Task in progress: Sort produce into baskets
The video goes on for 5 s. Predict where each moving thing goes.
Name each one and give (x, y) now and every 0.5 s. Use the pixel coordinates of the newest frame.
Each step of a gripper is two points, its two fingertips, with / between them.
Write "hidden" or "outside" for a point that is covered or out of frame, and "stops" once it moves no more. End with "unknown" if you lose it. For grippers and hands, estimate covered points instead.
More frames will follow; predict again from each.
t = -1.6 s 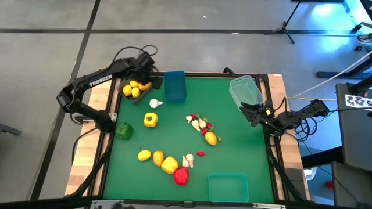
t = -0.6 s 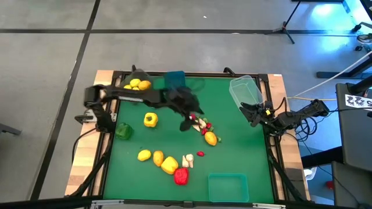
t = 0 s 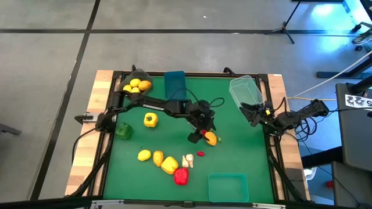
orange mango: (210, 138) (210, 139) (210, 139) (211, 137) (207, 123) (174, 89) (143, 86) (137, 91) (136, 92) (131, 96) hidden
robot's left gripper: (215, 132)/(209, 141) (215, 136)/(209, 145) (213, 136)/(208, 145) (212, 137)/(209, 144) (212, 120)/(210, 128) (166, 85)/(170, 93) (133, 89)/(141, 93) (130, 89)/(138, 94) (130, 90)/(138, 95) (135, 94)/(144, 100) (147, 121)/(150, 129)

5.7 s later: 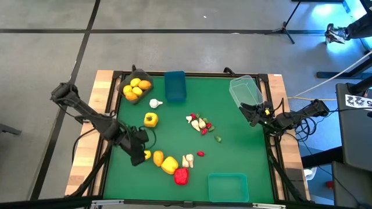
yellow lemon: (144, 155) (144, 155) (145, 154) (150, 149) (152, 121) (144, 86) hidden (138, 74) (139, 75) (139, 75) hidden
robot's left gripper: (143, 144)/(146, 155) (143, 150)/(147, 160) (142, 151)/(147, 160) (147, 151)/(151, 157) (154, 124)/(159, 128) (143, 88)/(150, 88) (136, 78)/(143, 77) (138, 77)/(145, 77) (141, 78)/(147, 77) (141, 78)/(147, 77) (142, 80)/(149, 79)

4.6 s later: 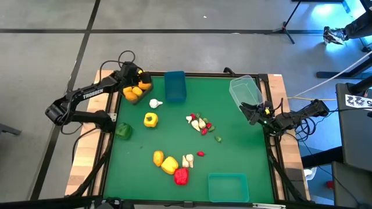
yellow lemon: (139, 75) hidden (142, 85) stops
robot's left gripper: (140, 78)/(147, 77) (142, 81)/(149, 80) (143, 79)/(153, 78) (150, 78)/(158, 80) (159, 131)/(160, 140) (158, 138)/(157, 153) (155, 146)/(161, 156) (154, 152)/(164, 160) (154, 156)/(164, 162) (155, 156)/(162, 161) (152, 116)/(161, 118)

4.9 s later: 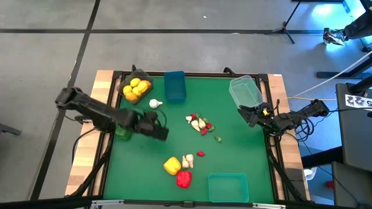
robot's left gripper: (154, 128)/(163, 130) (134, 83)/(144, 82) (128, 71)/(137, 70) (134, 72)/(142, 72) (136, 77)/(145, 77) (137, 78)/(147, 77) (138, 71)/(148, 70) (150, 79)/(159, 81) (159, 91)/(165, 97) (159, 99)/(164, 107) (154, 93)/(160, 101)
robot's right gripper: (238, 109)/(240, 106) (238, 110)/(240, 107) (239, 108)/(241, 105) (240, 106)/(243, 104) (240, 106)/(243, 104) (240, 106)/(243, 104) (240, 106)/(243, 104) (240, 106)/(243, 104) (240, 105)/(243, 103) (240, 109)/(241, 105) (223, 109)/(229, 101)

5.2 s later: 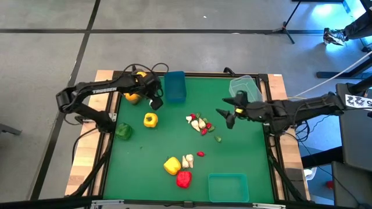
white garlic bulb: (155, 103) (155, 103) (156, 106) (162, 102) (178, 84) (193, 71) (198, 77) stops
robot's left gripper: (153, 94)/(159, 101) (153, 100)/(158, 108) (154, 105)/(158, 112) (156, 105)/(159, 111) (182, 81)/(186, 87) (198, 72)/(201, 79) (201, 75)/(204, 83) stops
robot's right gripper: (217, 109)/(223, 100) (214, 110)/(220, 101) (215, 108)/(220, 100) (215, 108)/(221, 99) (215, 95)/(222, 90) (208, 75)/(212, 69) (205, 80)/(207, 70) (202, 77)/(206, 68) (197, 78)/(200, 67) (196, 76)/(199, 69) (198, 72)/(199, 69)

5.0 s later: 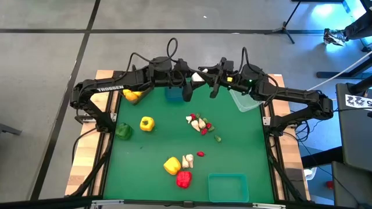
white garlic bulb: (199, 76) (199, 77) (201, 77) (215, 81) (236, 86) (243, 90) (240, 92) stops
robot's left gripper: (202, 74)/(205, 82) (202, 74)/(205, 82) (200, 77)/(203, 88) (183, 67)/(188, 78) (183, 68)/(188, 78) (180, 75)/(184, 86) (187, 105)/(187, 117) (189, 111)/(190, 121) (190, 114)/(191, 123) stops
robot's right gripper: (198, 72)/(199, 69) (198, 70)/(199, 70) (200, 69)/(200, 69) (226, 63)/(227, 63) (246, 76)/(246, 76) (241, 79)/(249, 79) (237, 78)/(245, 78) stops

